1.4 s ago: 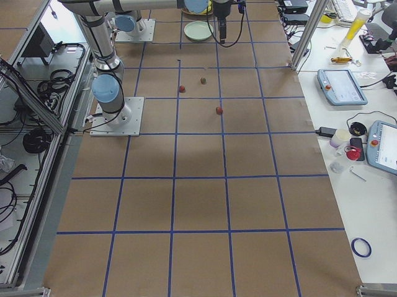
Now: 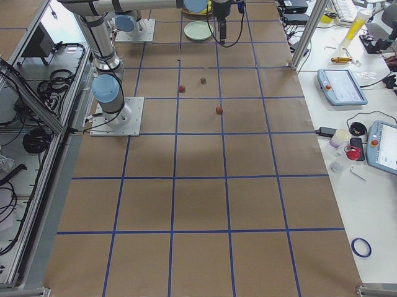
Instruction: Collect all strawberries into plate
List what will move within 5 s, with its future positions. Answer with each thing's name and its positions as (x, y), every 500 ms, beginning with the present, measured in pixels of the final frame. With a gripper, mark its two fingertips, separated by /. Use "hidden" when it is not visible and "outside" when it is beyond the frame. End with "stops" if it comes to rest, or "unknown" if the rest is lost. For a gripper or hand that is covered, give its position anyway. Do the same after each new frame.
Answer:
red strawberry: (219, 111) (219, 111) (219, 111) (219, 111) (219, 111) (219, 111) (219, 111) (215, 99) (209, 79) (203, 60) (196, 58)
robot's right gripper: (221, 32)/(223, 44) (221, 32)/(223, 44) (222, 44)/(224, 57) (223, 74)/(226, 87) (220, 95)/(224, 107) (220, 103)/(223, 115) (218, 108)/(219, 115) (223, 103)/(224, 107) (220, 69)/(220, 73) (201, 55)/(201, 59) (200, 54)/(199, 60)

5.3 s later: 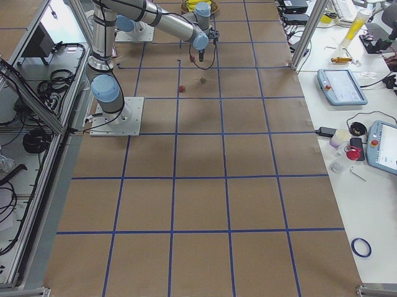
dark greenish strawberry: (203, 80) (203, 80) (203, 80) (206, 71) (207, 63) (206, 60) (206, 60) (206, 60) (206, 60) hidden hidden
red strawberry: (182, 89) (182, 89) (182, 89) (182, 89) (182, 89) (182, 89) (182, 89) (182, 89) (182, 89) (186, 86) (192, 80)
robot's right gripper: (205, 55)/(205, 65) (206, 72)/(208, 83) (202, 78)/(203, 86) (205, 76)/(205, 80) (207, 59)/(206, 63) (206, 56)/(205, 63) (198, 64)/(199, 75) (181, 77)/(183, 88) (178, 81)/(180, 91) (179, 84)/(181, 94) (181, 87)/(182, 91)

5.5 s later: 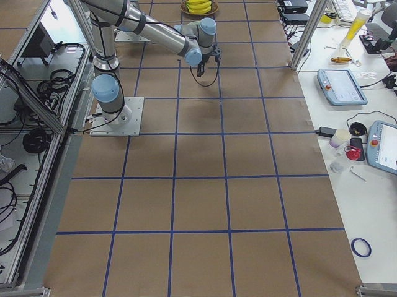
red strawberry: (199, 75) (204, 59) (203, 54) hidden hidden hidden (208, 50) stops
robot's left gripper: outside/(210, 1) outside/(210, 1) outside/(210, 1) outside/(210, 0) outside/(210, 0) outside/(210, 0) outside/(209, 6) (205, 27)/(206, 36) (210, 42)/(212, 50) (212, 48)/(213, 54) (213, 49)/(214, 52)
robot's right gripper: (201, 69)/(201, 73) (204, 52)/(203, 56) (202, 51)/(201, 55) (204, 45)/(202, 56) (204, 51)/(205, 62) (201, 46)/(204, 58) (205, 39)/(207, 51) stops

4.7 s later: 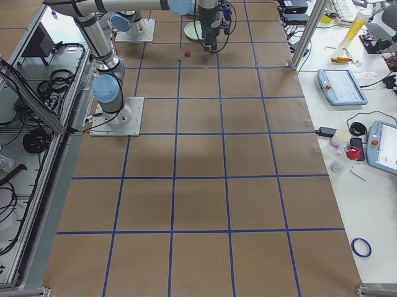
red strawberry: (187, 54) (187, 54) (187, 54) (187, 54) (187, 54) (187, 54) (187, 54) (191, 47) (196, 39) (198, 34) (197, 35)
red strawberry: (208, 50) (208, 49) hidden hidden hidden hidden hidden hidden hidden (198, 33) (198, 33)
robot's left gripper: (212, 49)/(213, 55) (213, 44)/(213, 47) (200, 33)/(200, 37) (196, 30)/(196, 34) (197, 34)/(197, 41) (190, 47)/(192, 54) (188, 51)/(188, 57) (187, 53)/(187, 57) (196, 40)/(196, 44) (196, 33)/(196, 36) (198, 30)/(198, 39)

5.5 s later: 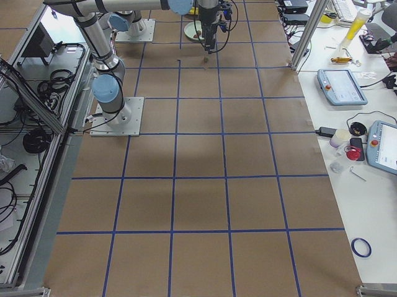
dark greenish strawberry: (206, 60) (206, 60) (207, 58) (203, 46) (197, 32) (194, 32) (191, 32) stops
robot's left gripper: (205, 46)/(209, 53) (203, 56)/(207, 63) (205, 58)/(207, 62) (206, 41)/(206, 44) (198, 26)/(197, 29) (197, 22)/(197, 28) (208, 6)/(208, 14) outside outside outside outside
robot's right gripper: (205, 39)/(207, 51) (205, 39)/(207, 51) (205, 39)/(207, 51) (205, 38)/(208, 50) (205, 38)/(208, 50) (205, 38)/(208, 50) (205, 38)/(207, 50) (206, 38)/(207, 50) (209, 29)/(210, 42) (211, 25)/(216, 38) (210, 37)/(215, 48)

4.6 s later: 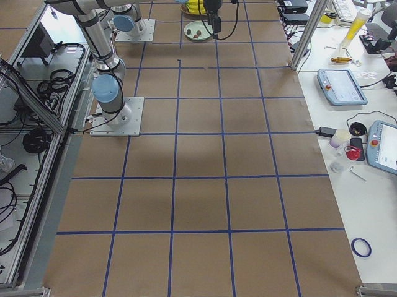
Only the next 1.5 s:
robot's right gripper: (211, 27)/(216, 39) (210, 37)/(215, 48) (211, 34)/(215, 46) (211, 32)/(213, 45)

